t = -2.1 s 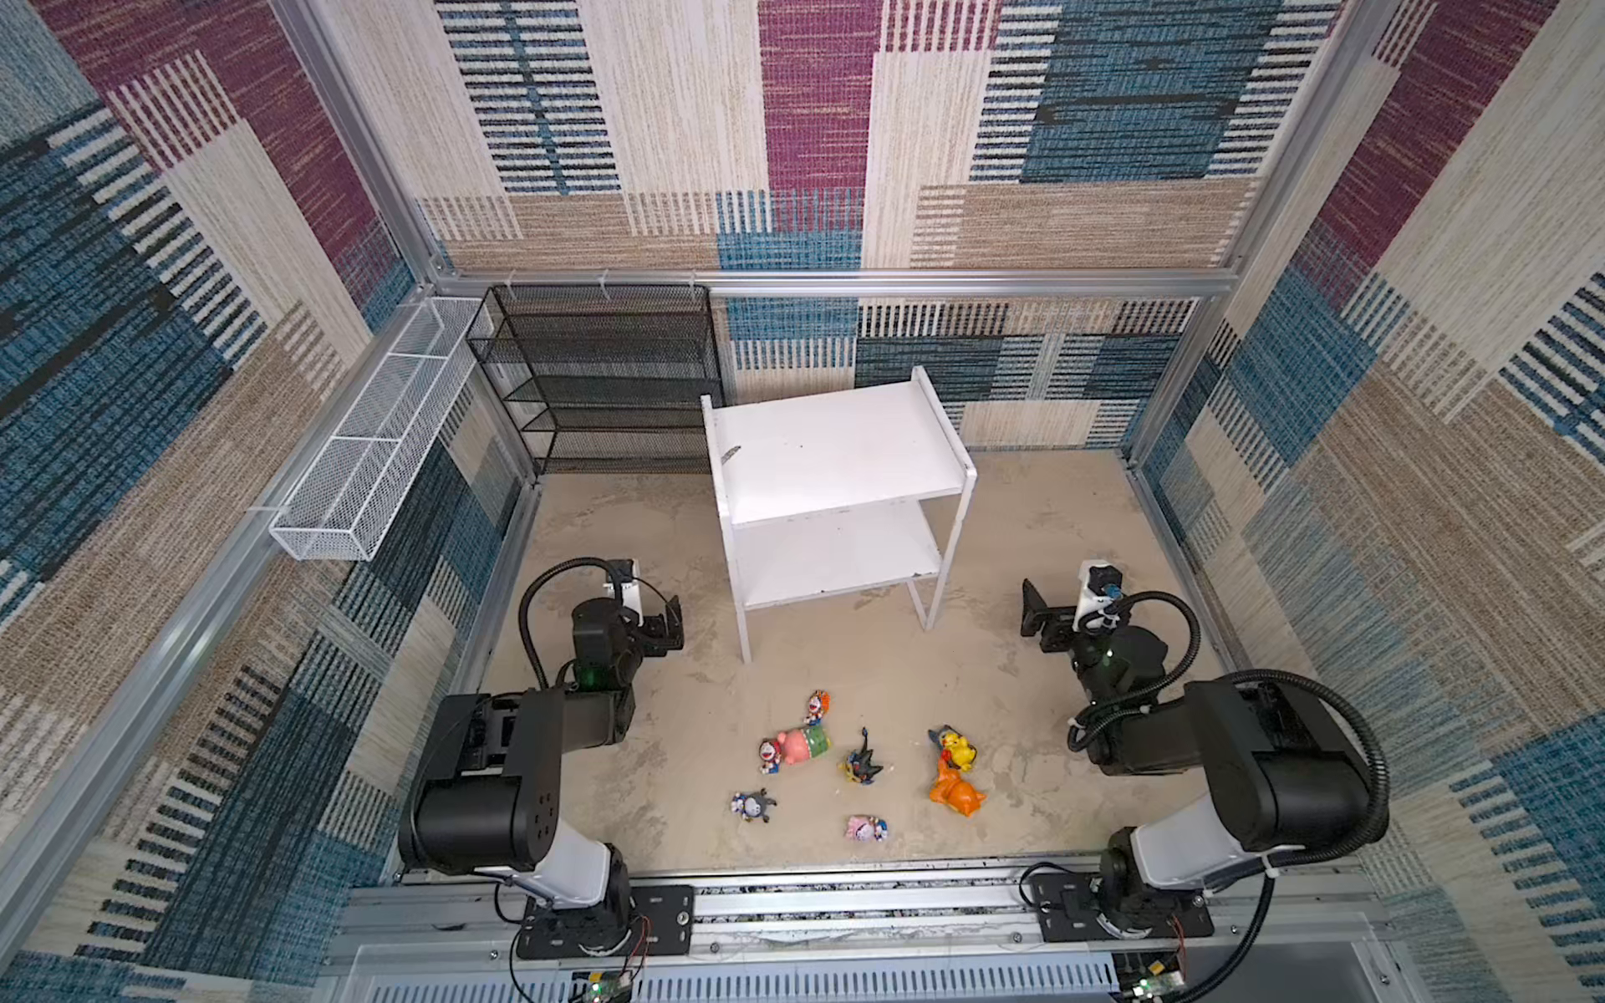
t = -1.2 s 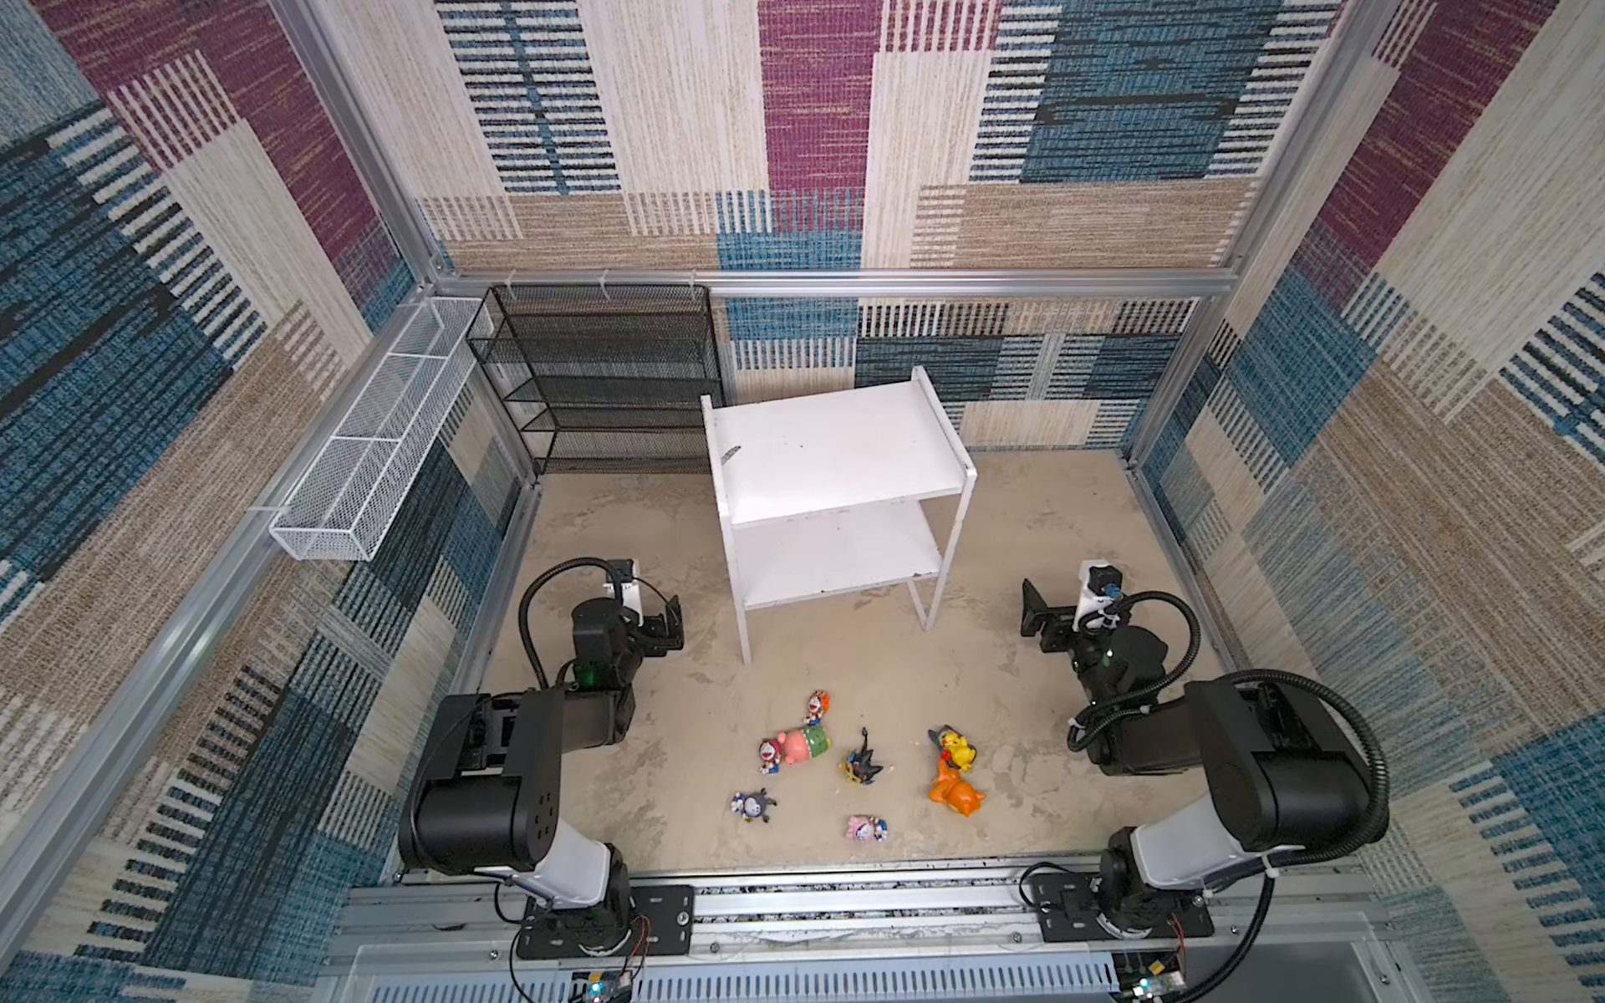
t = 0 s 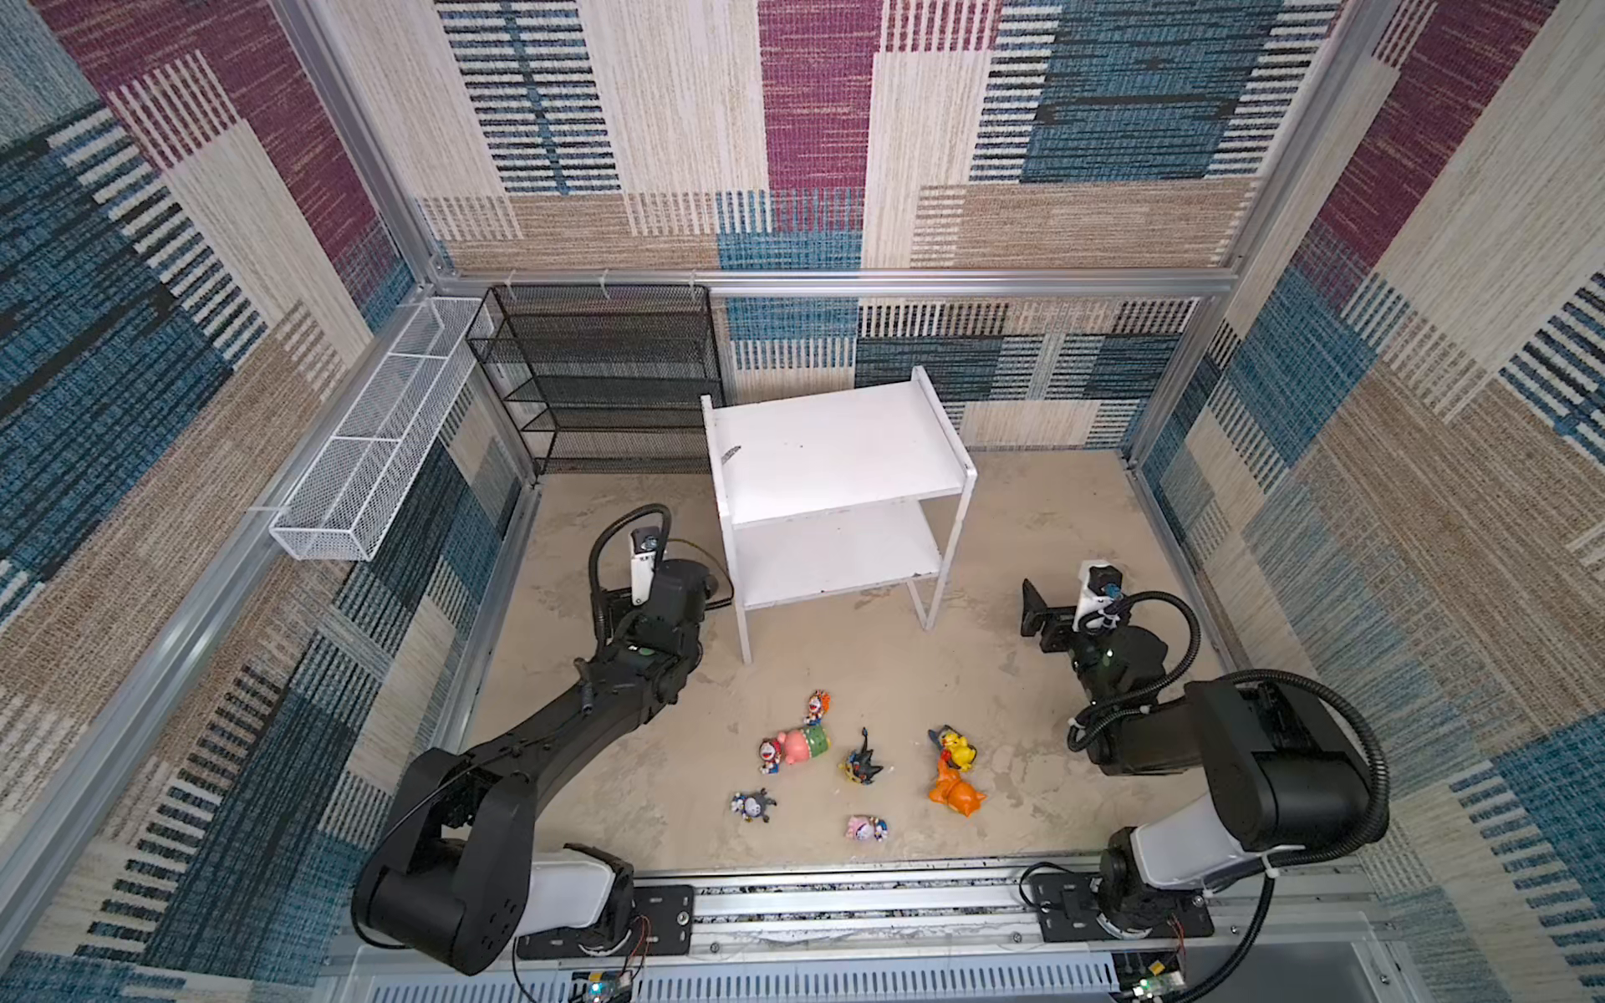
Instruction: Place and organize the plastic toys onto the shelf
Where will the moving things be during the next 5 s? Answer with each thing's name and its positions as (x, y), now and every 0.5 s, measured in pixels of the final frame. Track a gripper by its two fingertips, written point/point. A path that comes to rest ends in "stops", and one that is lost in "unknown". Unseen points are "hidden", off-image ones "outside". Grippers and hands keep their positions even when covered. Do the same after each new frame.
robot's left gripper: (600, 591)/(667, 578) (565, 679)/(639, 654) (633, 684)/(707, 676) (670, 642)/(740, 640) (659, 606)/(729, 602) (647, 627)/(719, 621) (637, 668)/(709, 661) (655, 661)/(725, 655) (664, 651)/(733, 647) (669, 646)/(738, 647) (717, 663)/(775, 687)
robot's right gripper: (1028, 582)/(1089, 579) (1024, 532)/(1087, 532) (963, 593)/(1023, 593) (900, 694)/(949, 662) (872, 741)/(915, 700) (860, 768)/(902, 728) (835, 767)/(882, 731) (855, 793)/(904, 759) (845, 789)/(886, 758) (848, 774)/(870, 755) (831, 768)/(851, 737)

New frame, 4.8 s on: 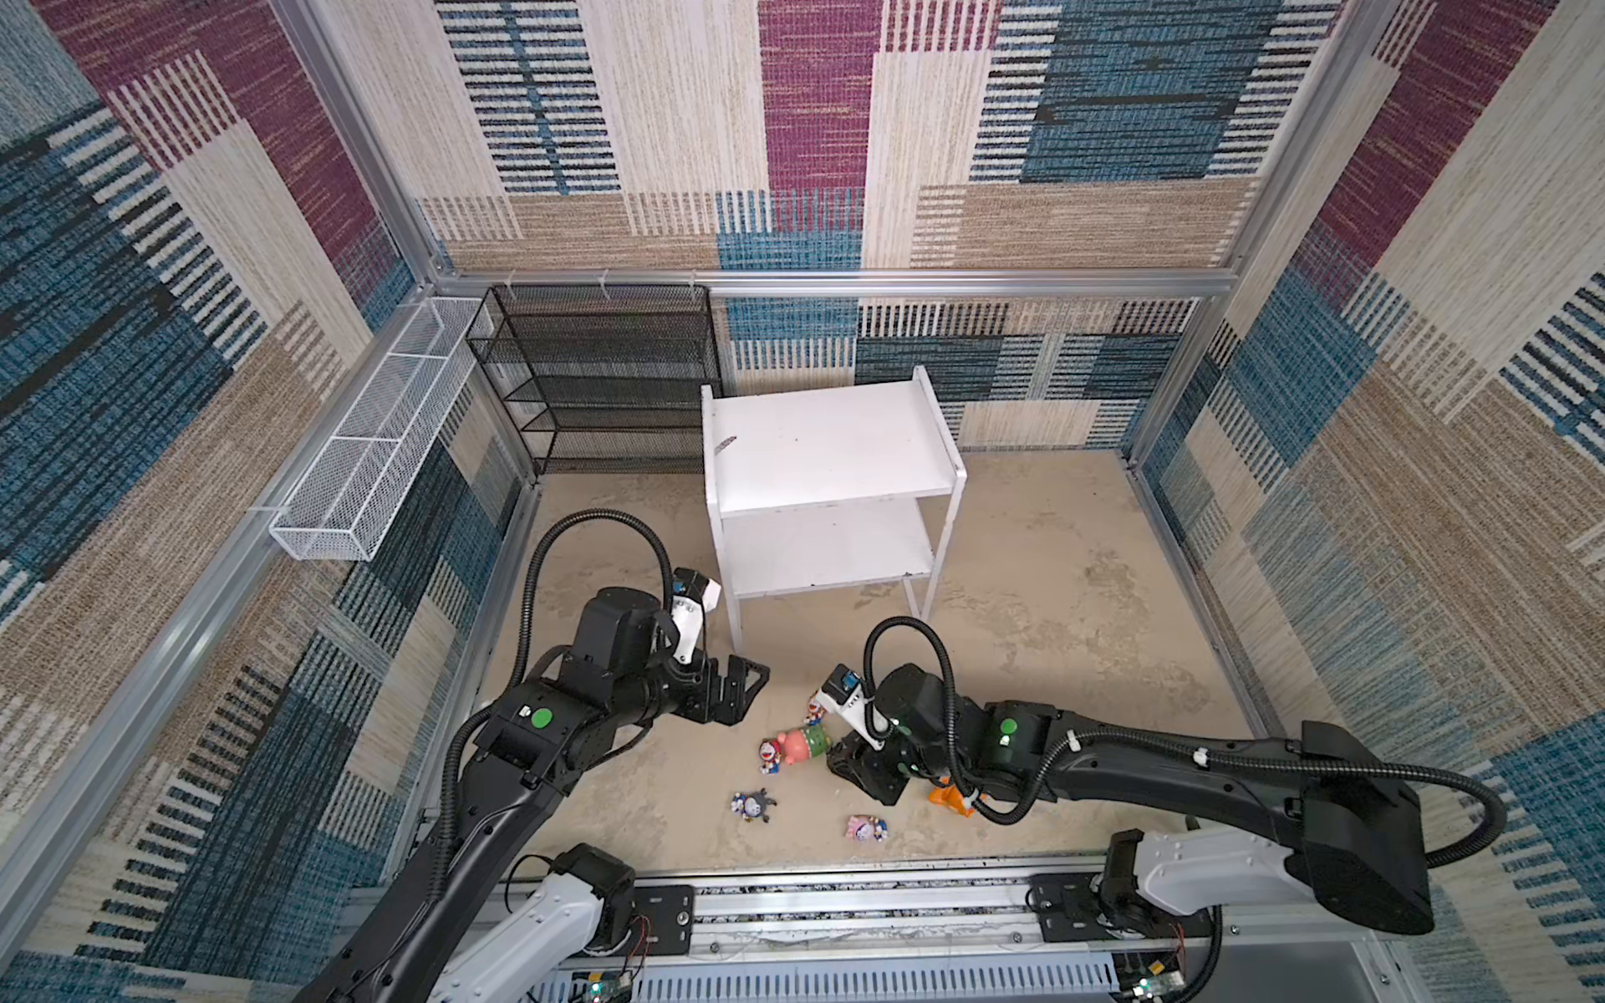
small pink toy figure: (865, 827) (865, 827) (870, 830) (866, 830) hidden (865, 830) (866, 834) (858, 829) (846, 822) (836, 796) (829, 714)
robot's left gripper: (704, 657)/(766, 674) (718, 664)/(776, 692) (718, 668)/(775, 697) (716, 669)/(773, 700) (715, 669)/(772, 701) (716, 670)/(772, 702) (723, 661)/(778, 695) (724, 662)/(778, 696) (725, 662)/(779, 696) (735, 662)/(785, 700) (759, 668)/(795, 714)
robot's right gripper: (832, 768)/(847, 746) (845, 796)/(866, 762) (861, 845)/(880, 813) (859, 858)/(875, 830) (862, 853)/(878, 825) (863, 854)/(874, 836) (846, 829)/(857, 808) (865, 856)/(880, 832) (852, 852)/(858, 842) (848, 823)/(856, 811) (831, 730)/(839, 720)

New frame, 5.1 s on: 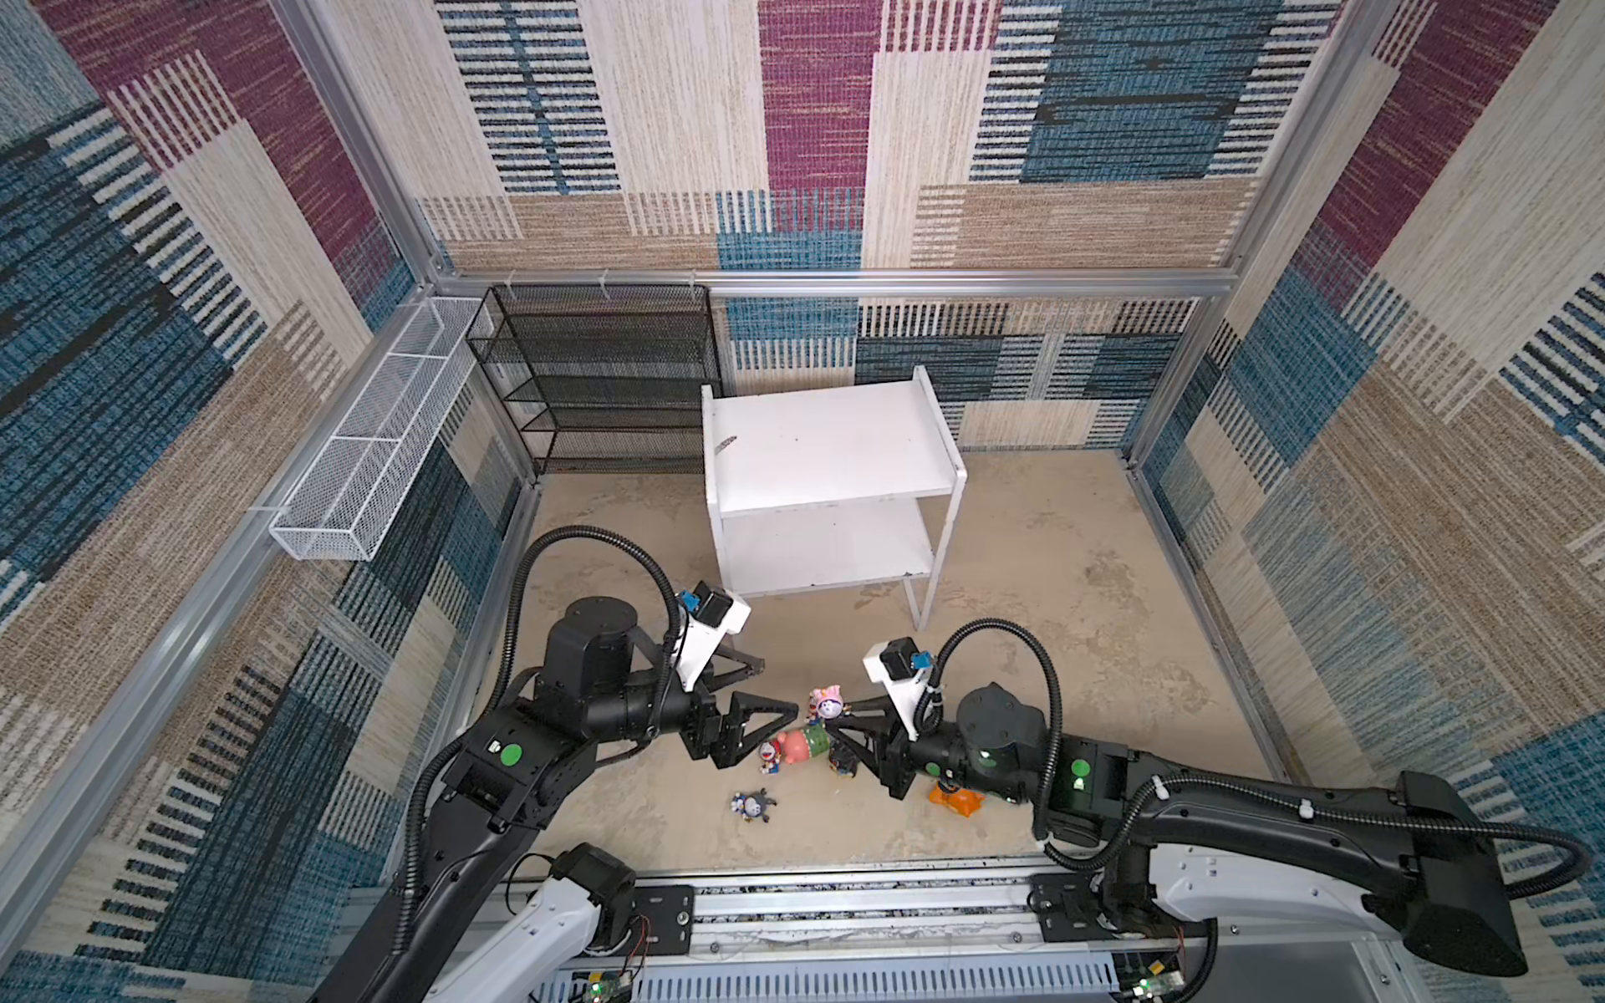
small pink toy figure: (828, 702) (833, 712) (837, 726) (841, 735) (847, 751) (839, 830) (800, 857) (780, 843) hidden hidden hidden
robot's left gripper: (761, 667)/(795, 713) (804, 698)/(824, 730) (825, 707)/(834, 723) (836, 718)/(837, 720) (837, 719)/(839, 721) (833, 736)/(834, 738) (809, 711)/(816, 724) (723, 659)/(780, 698) (585, 662)/(670, 673) (582, 665)/(666, 675) (594, 662)/(677, 675)
robot's right gripper: (828, 726)/(836, 715) (831, 737)/(837, 726) (832, 749)/(836, 738) (833, 756)/(837, 744) (839, 776)/(847, 742) (843, 795)/(856, 733) (838, 813)/(852, 756) (807, 881)/(823, 832) (766, 856)/(794, 824) (770, 849)/(789, 829) (780, 867)/(804, 838)

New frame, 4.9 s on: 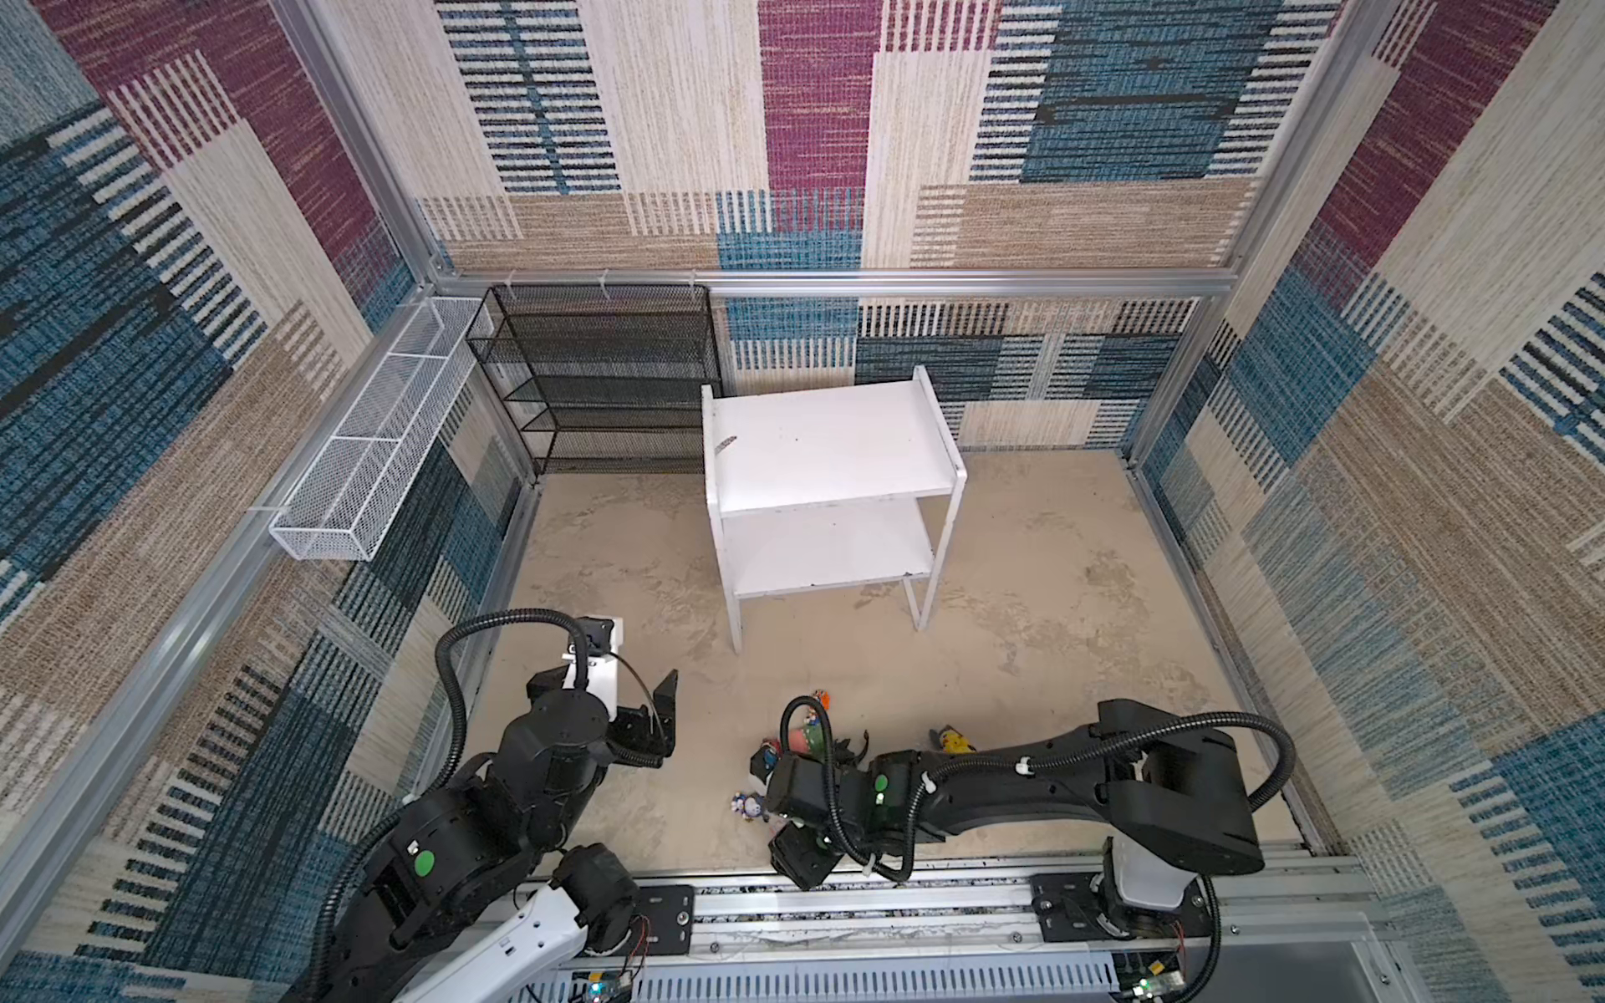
small pink toy figure: hidden hidden (815, 825) (849, 795) (856, 814) (862, 833) (865, 845) (859, 840) (848, 810) hidden hidden
robot's left gripper: (591, 663)/(675, 675) (604, 661)/(686, 677) (681, 665)/(747, 705) (794, 739)/(804, 824) (837, 797)/(829, 871) (856, 803)/(851, 847) (851, 839)/(850, 843) (845, 833)/(844, 838) (830, 804)/(830, 809) stops
robot's right gripper: (777, 867)/(806, 835) (783, 864)/(798, 845) (809, 841)/(818, 824) (869, 838)/(862, 820) (880, 858)/(868, 841) (877, 863)/(863, 847) (880, 869)/(866, 853) (876, 861)/(850, 824) (861, 845)/(850, 795) (840, 837)/(834, 795) (833, 828)/(829, 804)

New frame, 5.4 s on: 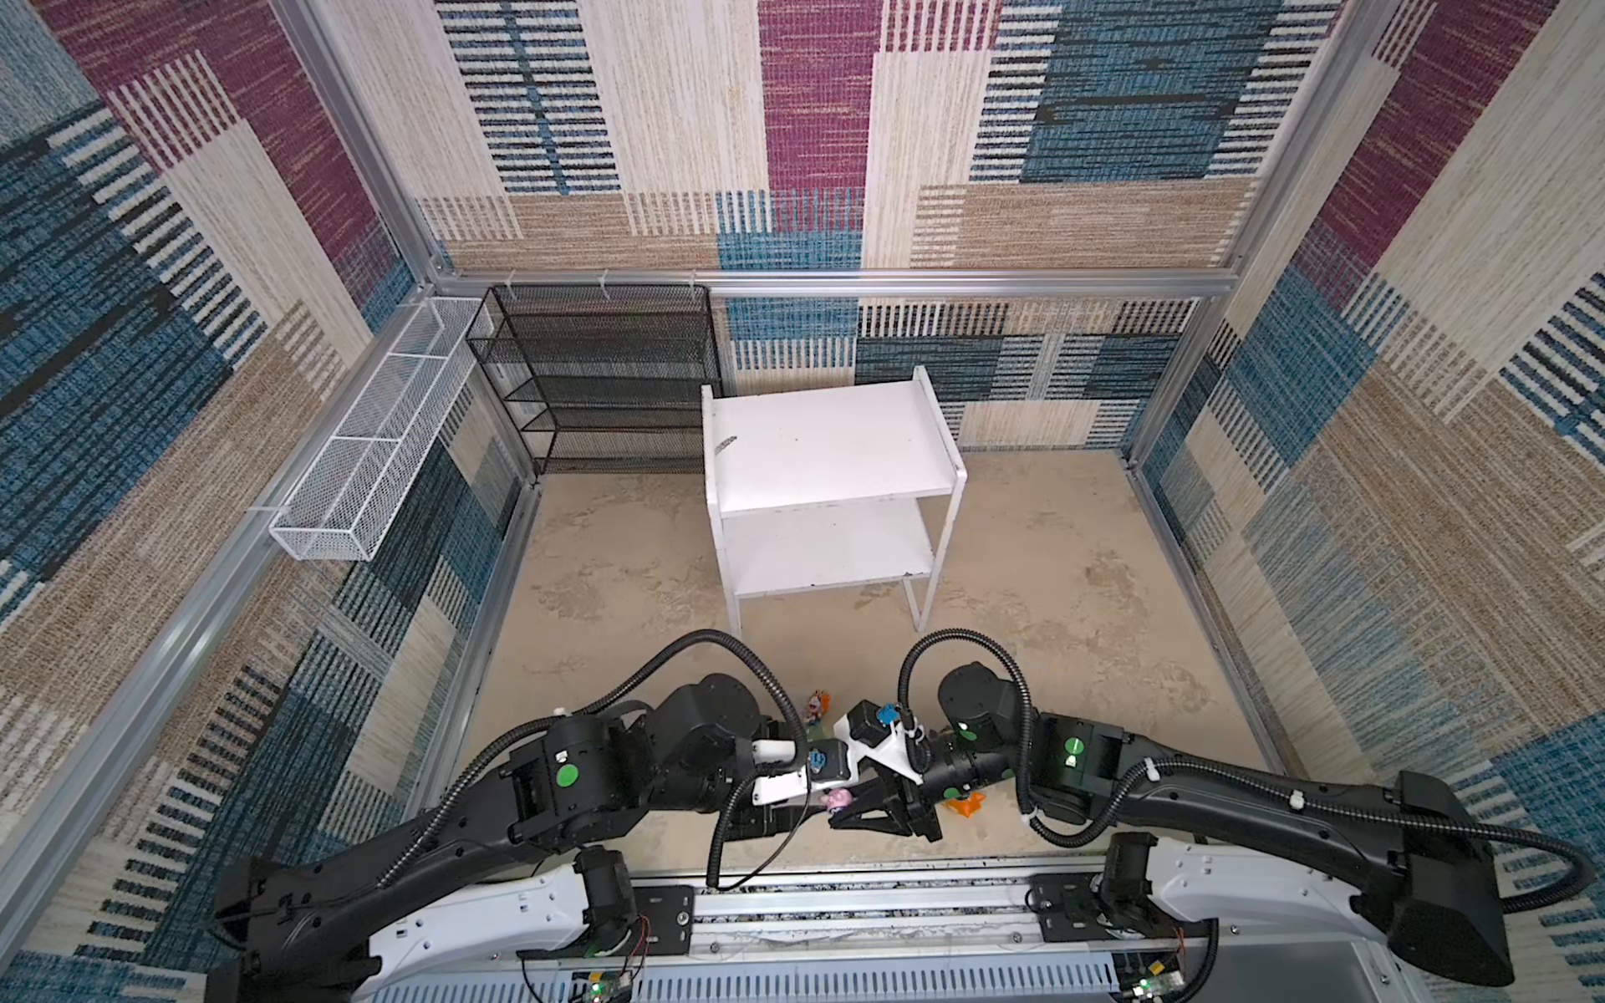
small pink toy figure: (838, 800) (811, 710) (785, 628) (772, 587) (765, 560) (758, 556) (751, 557) (743, 563) stops
robot's left gripper: (818, 758)/(821, 809) (742, 703)/(779, 789) (699, 669)/(754, 741) stops
robot's right gripper: (831, 822)/(829, 798) (790, 711)/(795, 691) (774, 641)/(781, 622) (762, 591)/(771, 574) (751, 568)/(761, 553) (745, 563)/(755, 549) (739, 570)/(748, 555) (731, 572)/(740, 555) (732, 578)/(745, 553) (735, 582)/(750, 553) (743, 595)/(761, 559)

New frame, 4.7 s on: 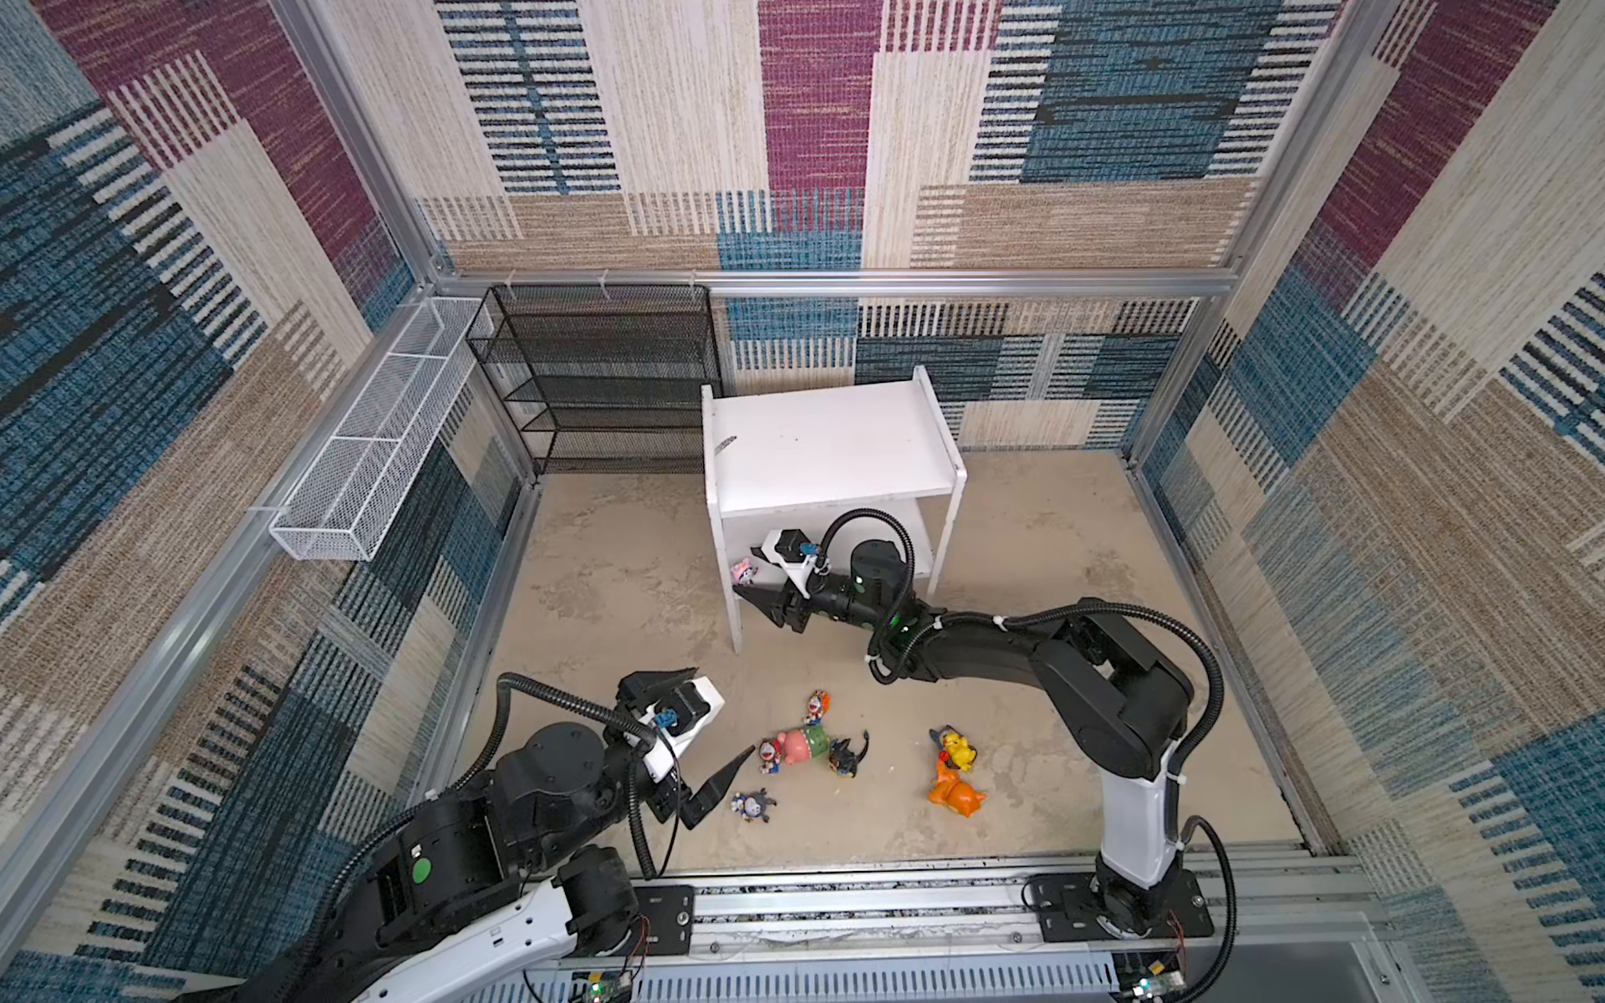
robot's left gripper: (696, 674)/(750, 747) (697, 673)/(752, 746) (699, 672)/(754, 744) (696, 671)/(752, 742) (702, 674)/(755, 748) (736, 684)/(781, 762) (733, 685)/(779, 763) (732, 684)/(778, 763) (733, 686)/(778, 764) (741, 693)/(788, 765) (732, 699)/(784, 765)
robot's right gripper: (736, 586)/(753, 552) (758, 604)/(779, 561) (804, 681)/(834, 621) (809, 692)/(832, 673) (815, 719)/(842, 707) (795, 716)/(815, 708) (795, 717)/(813, 708) (800, 718)/(824, 702) (784, 716)/(804, 703) (791, 713)/(803, 704) (812, 713)/(822, 705)

